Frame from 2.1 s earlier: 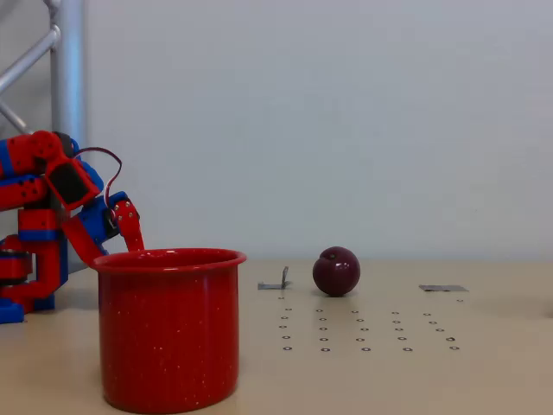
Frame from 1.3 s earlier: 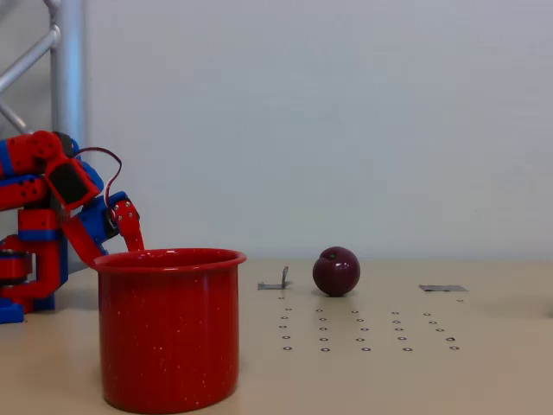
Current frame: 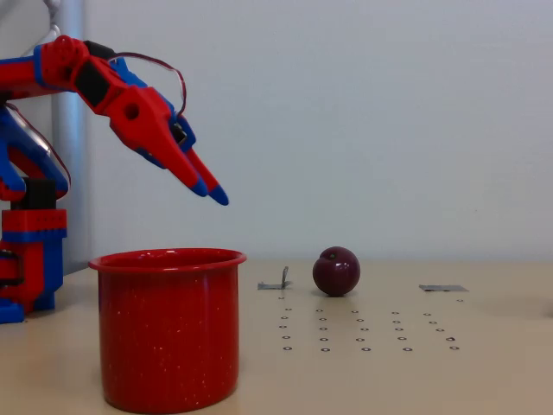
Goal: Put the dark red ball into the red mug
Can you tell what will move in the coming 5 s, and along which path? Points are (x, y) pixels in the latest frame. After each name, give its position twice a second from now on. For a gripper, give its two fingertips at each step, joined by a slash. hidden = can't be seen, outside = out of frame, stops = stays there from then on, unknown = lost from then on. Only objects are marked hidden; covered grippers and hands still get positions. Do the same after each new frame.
dark red ball: (336, 271) (336, 271) (336, 271) (336, 271) (336, 271) (336, 271) (336, 271) (336, 271) (335, 272) (336, 271) (337, 255)
gripper: (211, 197)/(236, 211) (289, 210)/(280, 225) (318, 212)/(291, 225) (340, 217)/(306, 237) (342, 239)/(305, 257) (347, 261)/(309, 273) (356, 263)/(318, 275) (357, 266)/(321, 277) (354, 274)/(324, 283) (355, 276)/(328, 282) (350, 278)/(327, 278)

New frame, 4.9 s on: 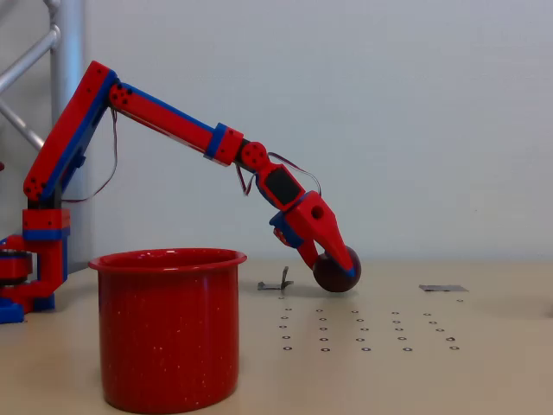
dark red ball: (337, 268) (335, 202) (309, 147) (251, 123) (190, 145) hidden hidden hidden hidden hidden hidden
gripper: (353, 275)/(329, 277) (346, 253)/(330, 249) (309, 167)/(312, 165) (240, 132)/(269, 135) (163, 154)/(216, 162) (140, 191)/(203, 201) (154, 216)/(225, 226) (174, 217)/(182, 216) (208, 190)/(208, 190) (151, 291)/(151, 291) (142, 302)/(142, 302)

